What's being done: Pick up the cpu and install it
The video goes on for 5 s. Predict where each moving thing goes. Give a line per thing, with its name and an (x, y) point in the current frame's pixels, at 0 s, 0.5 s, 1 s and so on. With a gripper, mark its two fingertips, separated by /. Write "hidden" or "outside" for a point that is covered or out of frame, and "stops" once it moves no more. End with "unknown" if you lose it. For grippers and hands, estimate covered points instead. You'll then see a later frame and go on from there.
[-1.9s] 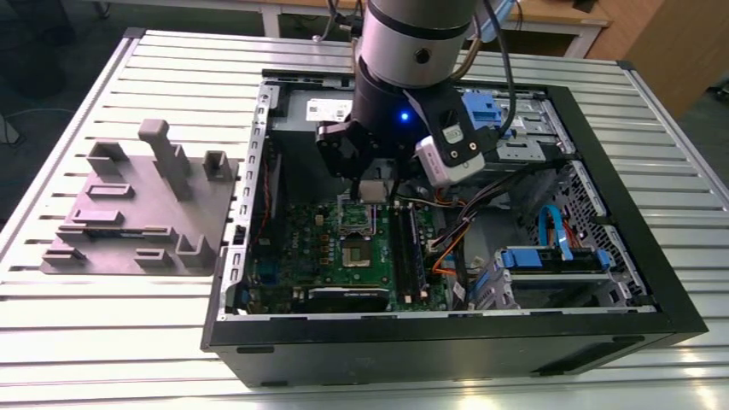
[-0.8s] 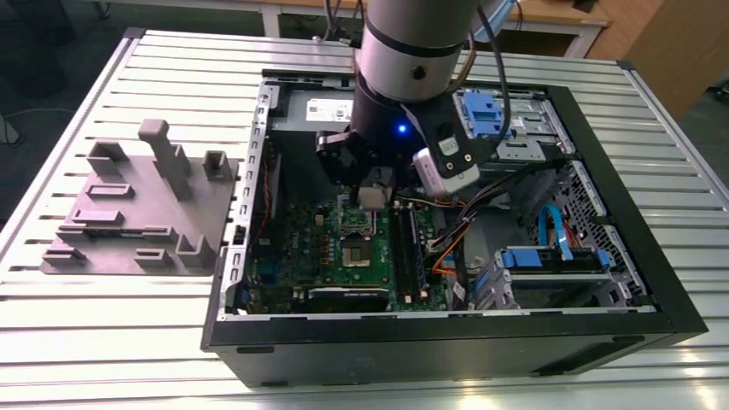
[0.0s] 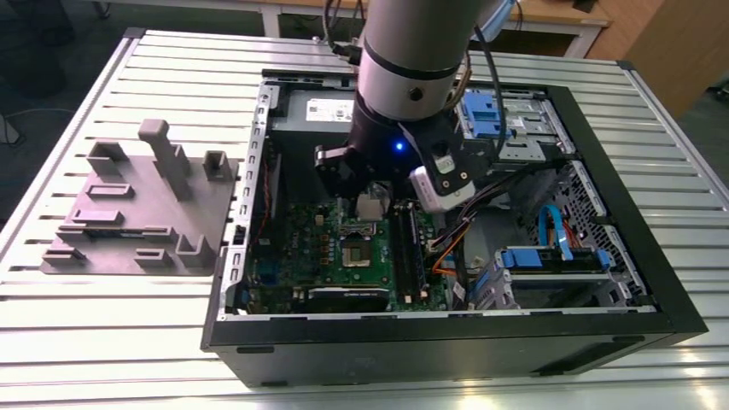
square silver CPU: (369, 210) (368, 216) (367, 220) (366, 224) (366, 228) (366, 228) (366, 229) (365, 231) stops
gripper: (386, 215)/(355, 214) (385, 221)/(354, 221) (384, 225)/(354, 225) (383, 231)/(353, 230) (383, 232)/(353, 231) (383, 232)/(353, 232) (382, 233)/(353, 233) stops

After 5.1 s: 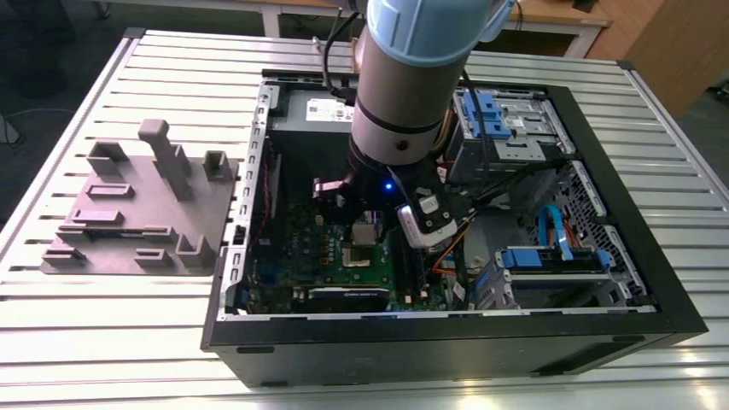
square silver CPU: (363, 235) (363, 238) (363, 240) (362, 243) (361, 245) (360, 246) stops
gripper: (380, 238)/(351, 238) (380, 242)/(351, 241) (379, 245)/(351, 245) (379, 247)/(350, 247) (378, 249)/(350, 249) (376, 251)/(347, 251) stops

